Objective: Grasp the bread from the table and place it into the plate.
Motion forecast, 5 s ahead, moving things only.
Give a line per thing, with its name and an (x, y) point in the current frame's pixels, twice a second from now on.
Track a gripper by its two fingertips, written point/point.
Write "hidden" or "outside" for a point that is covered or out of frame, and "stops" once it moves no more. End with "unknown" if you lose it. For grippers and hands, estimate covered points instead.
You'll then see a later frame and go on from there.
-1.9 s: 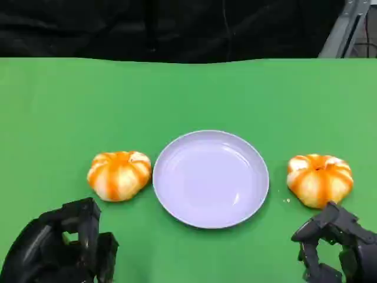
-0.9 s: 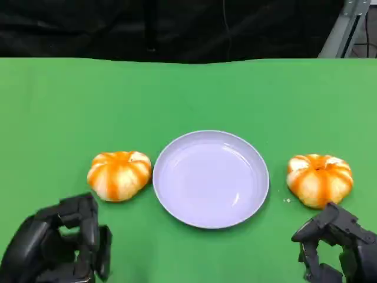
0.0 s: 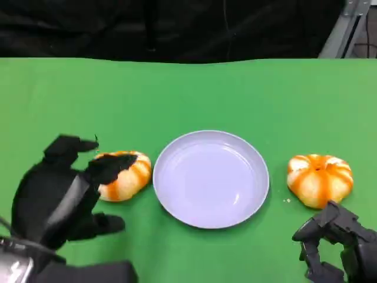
orange-striped bread bun: (120, 176) (120, 176) (120, 176) (120, 176) (119, 175) (119, 173) (120, 170) (153, 155) (186, 141) (199, 152) (208, 169)
left gripper: (124, 224)/(137, 157) (117, 213)/(126, 152) (125, 210)/(129, 154) (134, 205)/(136, 154) (132, 203)/(135, 156) (130, 200)/(134, 157) (127, 192)/(136, 160) (156, 180)/(168, 147) (185, 167)/(199, 134) (196, 178)/(212, 146) (203, 195)/(219, 164)

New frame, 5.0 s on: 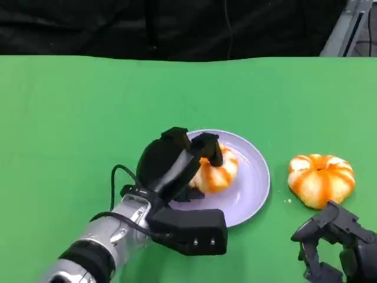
orange-striped bread bun: (208, 169) (210, 171) (212, 174) stops
left gripper: (203, 195)/(219, 164) (198, 194)/(213, 161) (193, 192)/(208, 157) (189, 191)/(204, 155) (178, 204)/(188, 173) (127, 267)/(114, 235) (102, 281)/(83, 250) (99, 282)/(80, 252) (98, 282)/(77, 252) (97, 281)/(75, 252) (97, 281)/(76, 247)

